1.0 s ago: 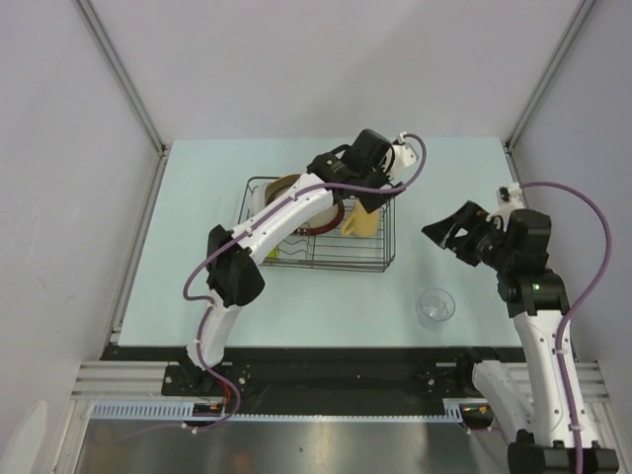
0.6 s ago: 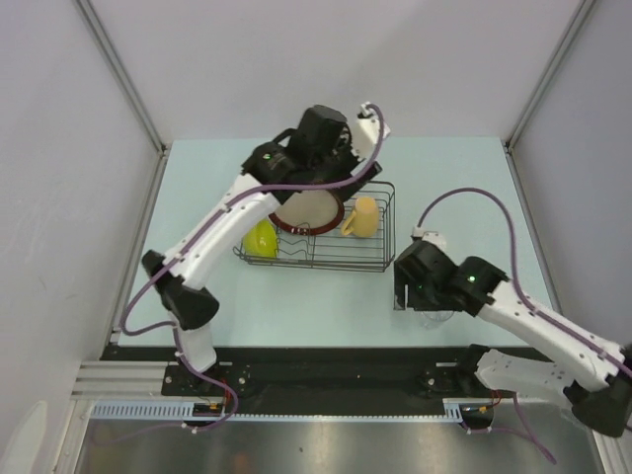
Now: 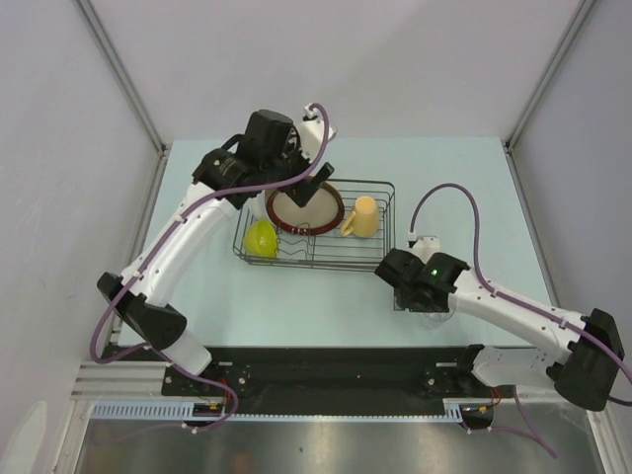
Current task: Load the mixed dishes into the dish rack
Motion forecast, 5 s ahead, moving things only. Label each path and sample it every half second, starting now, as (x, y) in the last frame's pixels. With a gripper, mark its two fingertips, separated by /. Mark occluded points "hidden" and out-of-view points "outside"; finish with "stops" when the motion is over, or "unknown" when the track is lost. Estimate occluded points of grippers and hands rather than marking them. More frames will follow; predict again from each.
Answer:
clear drinking glass: (436, 307) (427, 307) (396, 252) (355, 210) (337, 207) (333, 207) (332, 203) (341, 205) (357, 218) hidden hidden
robot's left gripper: (287, 161)/(314, 188) (266, 160)/(296, 186) (279, 181)/(301, 204) (313, 227)/(319, 239) (319, 223)/(326, 231) (325, 205)/(331, 214) (327, 204)/(331, 210) (320, 197)/(332, 208) (346, 213)/(357, 232) (345, 221)/(354, 242) (354, 235)/(360, 256)
robot's right gripper: (407, 303)/(434, 304) (413, 310)/(416, 310) (398, 235)/(398, 235) (357, 201)/(357, 201) (348, 197)/(348, 197) (342, 199)/(342, 199) (338, 196)/(338, 197) (405, 180)/(409, 189) (430, 195)/(438, 205) (430, 203)/(439, 214) (431, 204)/(440, 215)

